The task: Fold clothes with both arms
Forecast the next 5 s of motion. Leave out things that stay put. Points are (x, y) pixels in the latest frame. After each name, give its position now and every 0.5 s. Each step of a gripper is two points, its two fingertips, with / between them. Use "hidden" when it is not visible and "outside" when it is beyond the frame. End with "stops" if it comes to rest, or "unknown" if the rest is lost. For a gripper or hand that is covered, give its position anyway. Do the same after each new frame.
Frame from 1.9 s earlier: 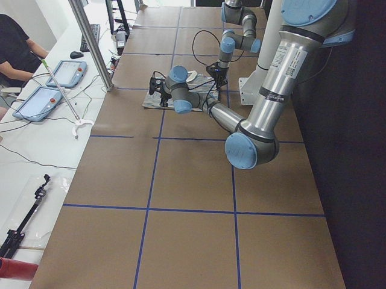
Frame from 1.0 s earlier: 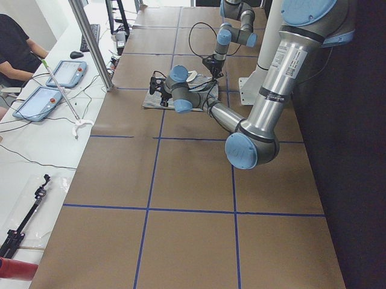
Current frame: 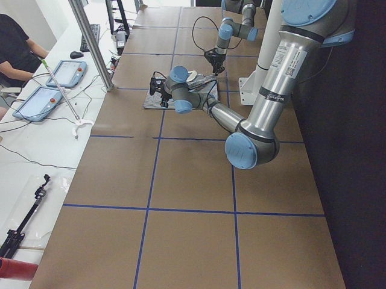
robot's left gripper: (162, 105)/(162, 98) (162, 105)/(162, 98) (167, 110)/(167, 103) (168, 110)/(168, 104) (168, 110)/(168, 103) (168, 110)/(168, 103) (168, 109)/(168, 102) (168, 108)/(168, 102) (168, 109)/(168, 102) (172, 107)/(173, 100) (174, 107)/(175, 99)
robot's right gripper: (217, 76)/(214, 73) (207, 76)/(202, 68) (191, 85)/(187, 76) (187, 89)/(184, 81) (187, 90)/(185, 84) (186, 87)/(186, 87) (183, 83)/(183, 83) (187, 78)/(187, 77) (184, 77)/(182, 71) (171, 84)/(169, 74) (164, 88)/(163, 79)

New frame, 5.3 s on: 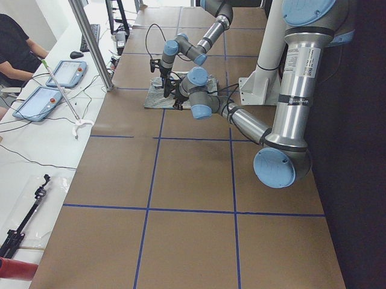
robot's left gripper: (174, 107)/(175, 100) (174, 108)/(175, 101) (175, 108)/(175, 100) (175, 107)/(175, 100) (180, 104)/(181, 97) (180, 104)/(181, 97) (180, 103)/(180, 96) stops
robot's right gripper: (163, 88)/(162, 78) (160, 85)/(158, 75) (156, 71)/(154, 61) (156, 67)/(153, 57) (172, 69)/(173, 61) (197, 72)/(201, 67) (205, 76)/(210, 72) (208, 80)/(213, 76) (208, 81)/(212, 78) (211, 79)/(211, 79) (212, 74)/(212, 73)

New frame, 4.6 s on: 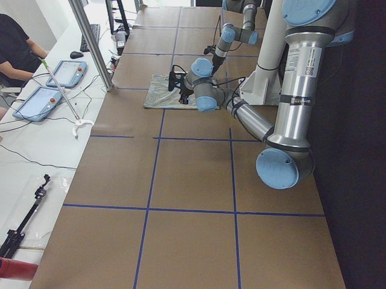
robot's left gripper: (180, 102)/(180, 94) (182, 100)/(181, 93) (197, 100)/(195, 92) (216, 102)/(212, 94) (220, 105)/(216, 98) (224, 107)/(220, 100) (224, 107)/(221, 102) (223, 103)/(223, 103) (227, 88)/(227, 88) (211, 80)/(211, 80) (191, 83)/(191, 83)
robot's right gripper: (211, 78)/(211, 78) (212, 73)/(213, 73) (216, 70)/(216, 69) (216, 70)/(216, 69) (216, 70)/(217, 70) (217, 70)/(217, 70) (217, 70)/(217, 70) (217, 70)/(217, 70) (221, 64)/(221, 64) (206, 57)/(207, 57) (185, 60)/(185, 59)

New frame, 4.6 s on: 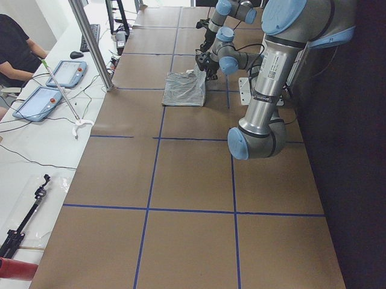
robot's left gripper: (208, 80)/(208, 80) (190, 84)/(190, 84) (173, 94)/(173, 93) (159, 97)/(157, 90) (177, 90)/(177, 89) (187, 94)/(187, 94) (171, 93)/(171, 93) (150, 91)/(150, 91) (149, 93)/(149, 93) (149, 100)/(149, 100) (151, 102)/(151, 102)
robot's right gripper: (203, 57)/(204, 57) (183, 60)/(183, 60) (168, 68)/(169, 67) (154, 68)/(160, 63) (158, 64)/(165, 58) (160, 62)/(167, 57) (165, 59)/(171, 54) (166, 58)/(173, 53) (180, 65)/(186, 61) (187, 79)/(188, 78) (181, 88)/(181, 88)

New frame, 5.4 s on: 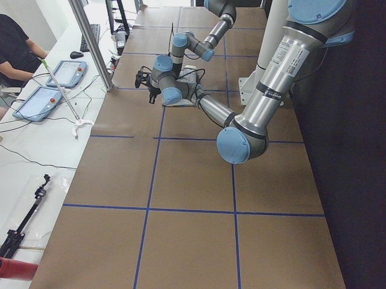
robot's left gripper: (151, 102)/(151, 102) (152, 101)/(152, 101) (154, 101)/(154, 101) (154, 102)/(154, 102) (154, 101)/(154, 101) (154, 101)/(154, 101) (154, 102)/(154, 102) (160, 98)/(160, 98) (173, 94)/(173, 94) (173, 95)/(173, 95) (163, 98)/(163, 98)
robot's right gripper: (174, 88)/(174, 88) (155, 78)/(155, 78) (156, 70)/(156, 70) (176, 76)/(176, 76) (179, 80)/(179, 80) (167, 77)/(167, 77) (160, 73)/(160, 73) (156, 56)/(156, 56) (159, 43)/(159, 43) (162, 40)/(162, 40) (165, 40)/(165, 40)

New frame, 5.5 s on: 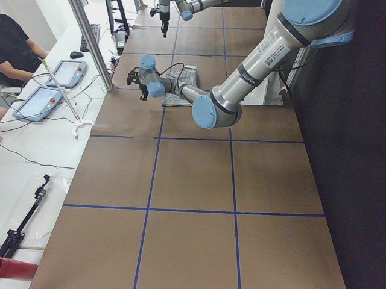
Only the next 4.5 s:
robot's left gripper: (146, 101)/(146, 101) (136, 117)/(136, 117) (132, 141)/(133, 139) (146, 184)/(154, 167) (163, 201)/(171, 181) (163, 198)/(171, 178) (164, 195)/(172, 175) (168, 196)/(175, 175) (170, 194)/(175, 174) (164, 199)/(171, 179)
robot's right gripper: (166, 39)/(166, 39) (167, 29)/(167, 29) (174, 16)/(175, 14) (183, 11)/(184, 7) (187, 11)/(187, 6) stops

